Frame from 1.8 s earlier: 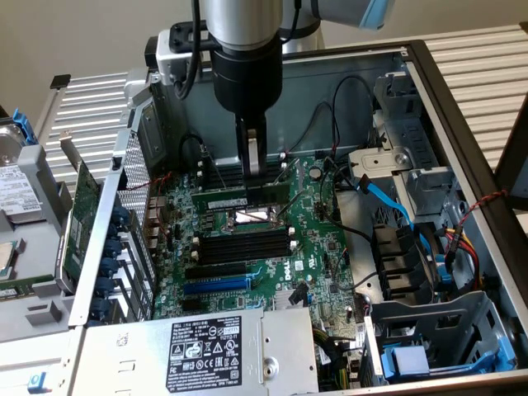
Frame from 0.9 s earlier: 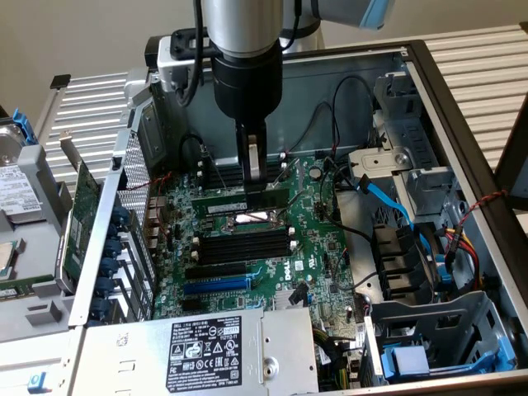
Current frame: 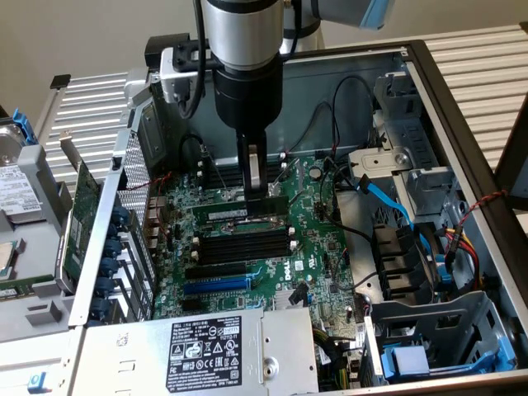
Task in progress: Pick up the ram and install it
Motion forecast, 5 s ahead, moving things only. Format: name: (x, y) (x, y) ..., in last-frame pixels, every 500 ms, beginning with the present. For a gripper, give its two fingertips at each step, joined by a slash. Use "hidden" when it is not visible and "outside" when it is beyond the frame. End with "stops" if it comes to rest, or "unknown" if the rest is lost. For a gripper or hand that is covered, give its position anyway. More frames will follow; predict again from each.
green RAM stick: (240, 210) (241, 217) (243, 220) (243, 223) (243, 225) (243, 226) (243, 226) (243, 227) (243, 229) stops
black robot gripper: (255, 211)/(255, 207) (256, 217)/(256, 213) (256, 220)/(256, 216) (256, 223)/(256, 219) (256, 225)/(256, 220) (257, 226)/(256, 222) (257, 226)/(256, 222) (257, 227)/(256, 223) (257, 229)/(256, 224) stops

